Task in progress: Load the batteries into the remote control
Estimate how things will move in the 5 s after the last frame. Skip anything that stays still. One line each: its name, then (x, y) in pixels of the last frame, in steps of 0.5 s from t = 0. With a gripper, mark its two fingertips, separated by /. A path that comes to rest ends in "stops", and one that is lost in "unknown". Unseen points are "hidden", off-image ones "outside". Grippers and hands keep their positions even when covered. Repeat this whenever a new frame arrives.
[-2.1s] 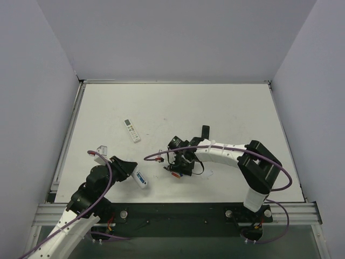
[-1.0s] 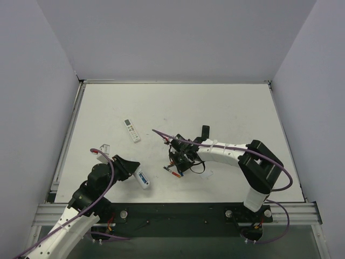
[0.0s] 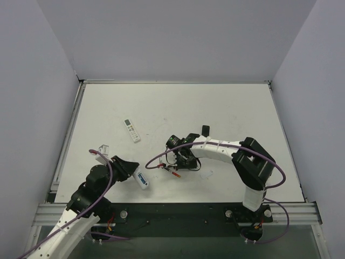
white remote with battery compartment: (138, 175) (136, 175) (136, 175) (136, 174) (136, 174) (136, 174) (137, 174) (142, 173) (148, 171) (150, 167) (150, 166)
blue battery: hidden hidden (193, 167) (193, 167) (193, 167) (193, 167) (193, 167) (191, 165) (175, 151) (158, 160) (154, 166)
robot's left gripper: (135, 165)/(138, 163) (133, 165)/(136, 164) (133, 165)/(136, 164) (133, 165)/(136, 163) (132, 164)/(135, 163) (132, 164)/(135, 162) (132, 164)/(135, 162) (140, 163)/(143, 162) (147, 160)/(148, 159) (148, 156)/(149, 155) (147, 154)/(148, 153)
robot's right gripper: (191, 167)/(191, 167) (191, 172)/(190, 164) (182, 158)/(196, 144) (182, 160)/(201, 160) (189, 162)/(199, 167) (192, 163)/(197, 167) (193, 168)/(195, 170) (195, 164)/(195, 164) (173, 146)/(173, 146) (154, 163)/(155, 163) (153, 167)/(153, 166)

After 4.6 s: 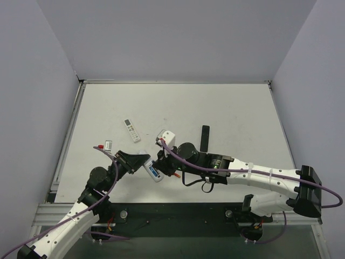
blue battery: (155, 163) (154, 167) (153, 167) (154, 168) (155, 171) (157, 173) (158, 174) (158, 175) (158, 174) (157, 172) hidden
robot's right gripper: (153, 165)/(154, 164) (153, 166)/(153, 166) (152, 167)/(153, 165) (152, 170)/(157, 163) (158, 171)/(160, 157) (157, 175)/(155, 169) (155, 173)/(153, 168) (154, 172)/(153, 170) (153, 171)/(153, 170) (154, 170)/(154, 168) (157, 173)/(157, 171)

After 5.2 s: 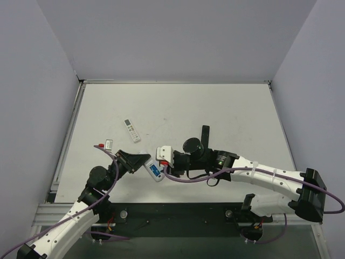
blue battery: (156, 170) (155, 172) (155, 173) (155, 174) (155, 174) (156, 175) (158, 176) (160, 175) hidden (154, 166) hidden
white battery cover: hidden (206, 174) (206, 174) (206, 174) (206, 174) (201, 170) (192, 160) hidden hidden hidden hidden
robot's left gripper: (148, 155)/(149, 154) (149, 157)/(150, 157) (149, 159)/(150, 158) (148, 159)/(150, 159) (149, 160)/(150, 159) (149, 161)/(151, 159) (152, 163)/(153, 161) (154, 161)/(154, 159) (152, 157)/(151, 154) stops
robot's right gripper: (161, 170)/(161, 164) (187, 164)/(197, 155) (212, 169)/(220, 168) (210, 174)/(214, 173) (208, 172)/(212, 171) (208, 171)/(208, 171) (201, 154)/(201, 154) (171, 147)/(171, 147) (153, 152)/(153, 152) stops

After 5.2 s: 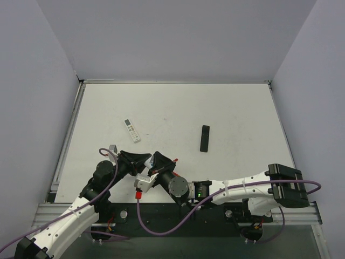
blue battery: hidden hidden hidden hidden hidden (157, 167) (157, 167) (156, 167) (155, 172) (154, 175) (154, 175)
robot's right gripper: (155, 153)/(155, 153) (155, 153)/(155, 153) (154, 155)/(154, 155) (152, 156)/(152, 156) (152, 160)/(153, 159) (156, 165)/(157, 161) (159, 169)/(160, 161) (166, 165)/(171, 152) (196, 166)/(206, 160) (198, 180)/(207, 175) (196, 179)/(204, 174)

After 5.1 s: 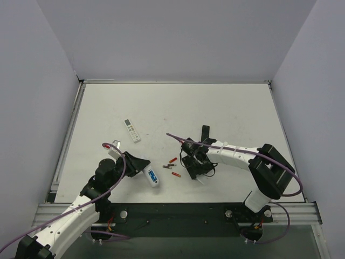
white remote with battery compartment: (149, 172) (149, 173) (149, 173) (149, 173) (149, 173) (148, 173) (148, 173) (148, 173) (148, 173) (150, 172) (149, 165)
blue battery: (154, 175) (153, 176) (153, 176) (153, 175) (153, 176) (153, 176) (153, 176) (153, 176) (153, 176) (154, 175) (154, 167)
white battery cover: (202, 179) (204, 177) (205, 176) (204, 174) hidden (201, 167) (201, 167) (202, 168) hidden hidden hidden
robot's left gripper: (147, 162)/(149, 161) (147, 162)/(149, 161) (147, 162)/(149, 161) (147, 162)/(149, 161) (146, 163)/(148, 161) (146, 163)/(148, 162) (146, 162)/(148, 161) (146, 163)/(148, 161) (146, 162)/(148, 161) (147, 161)/(149, 160) (145, 152)/(146, 151)
robot's right gripper: (196, 178)/(204, 173) (212, 164)/(222, 164) (204, 176)/(215, 178) (191, 177)/(200, 180) (182, 164)/(193, 166) (192, 158)/(202, 154) (199, 169)/(206, 165) (200, 172)/(206, 168) (201, 171)/(203, 169) (194, 170)/(196, 168) (167, 171)/(169, 168)

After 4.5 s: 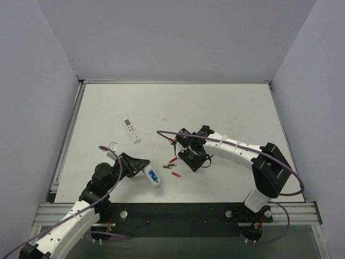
white remote with battery compartment: (150, 172) (149, 165) (148, 162) stops
blue battery: (154, 175) (154, 167) hidden hidden hidden hidden hidden hidden hidden hidden hidden
robot's left gripper: (147, 161)/(149, 160) (145, 152)/(146, 151) (143, 150)/(144, 148) stops
robot's right gripper: (195, 170)/(197, 168) (167, 171)/(169, 168) (158, 169)/(161, 166) (158, 168)/(160, 165) (157, 166)/(160, 163) (157, 167)/(159, 164) stops

